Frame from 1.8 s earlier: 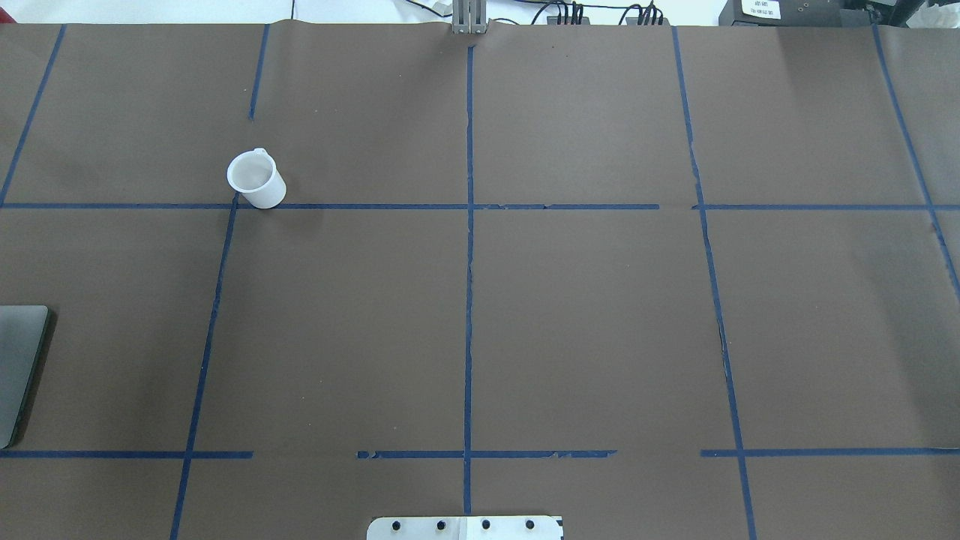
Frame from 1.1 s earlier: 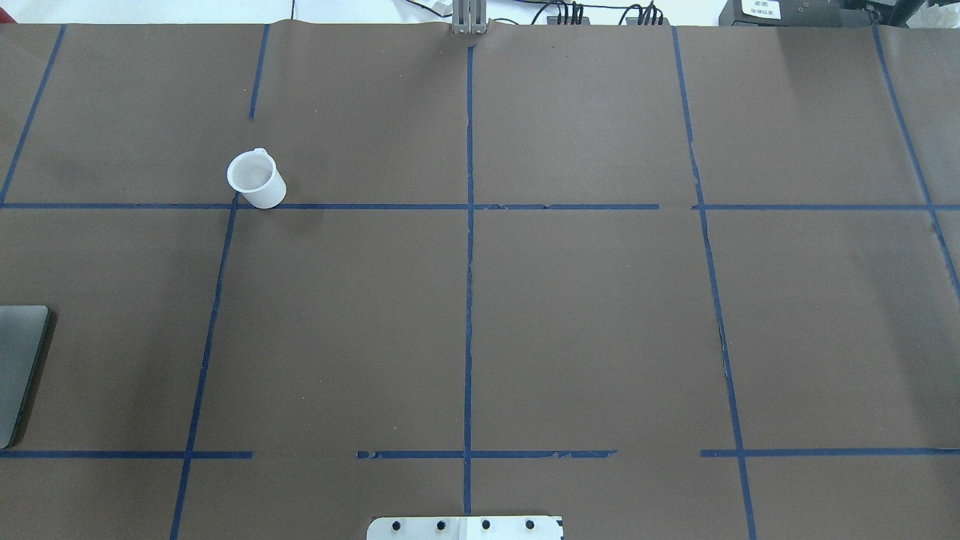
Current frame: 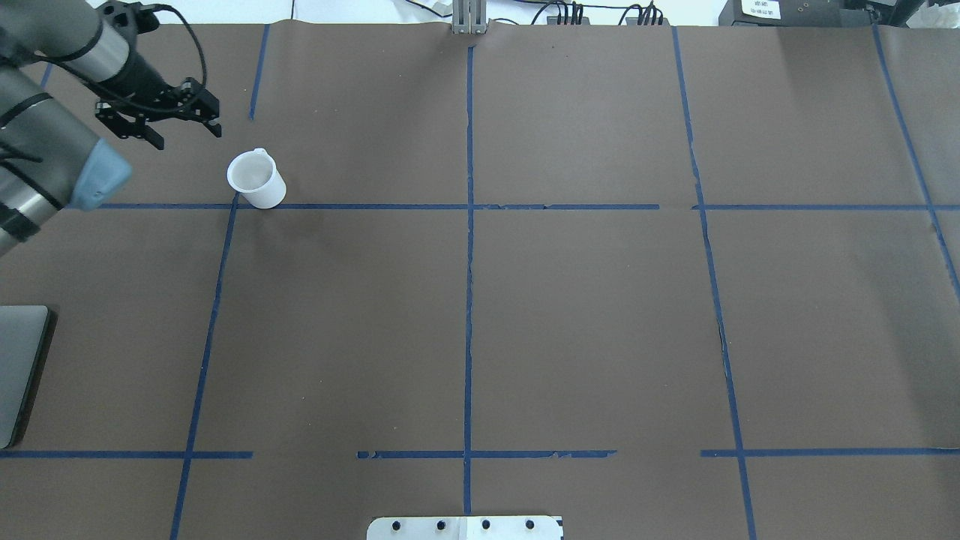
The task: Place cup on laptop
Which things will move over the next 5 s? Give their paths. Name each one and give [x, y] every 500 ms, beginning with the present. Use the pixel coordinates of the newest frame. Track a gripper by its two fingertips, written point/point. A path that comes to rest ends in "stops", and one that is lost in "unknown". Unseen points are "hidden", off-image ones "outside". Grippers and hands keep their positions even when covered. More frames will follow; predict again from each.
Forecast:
black robot gripper: [219, 133]/[162, 145] [261, 126]/[205, 135] [267, 139]/[234, 143] [267, 153]/[257, 153] [262, 147]/[252, 149] outside outside outside outside outside outside

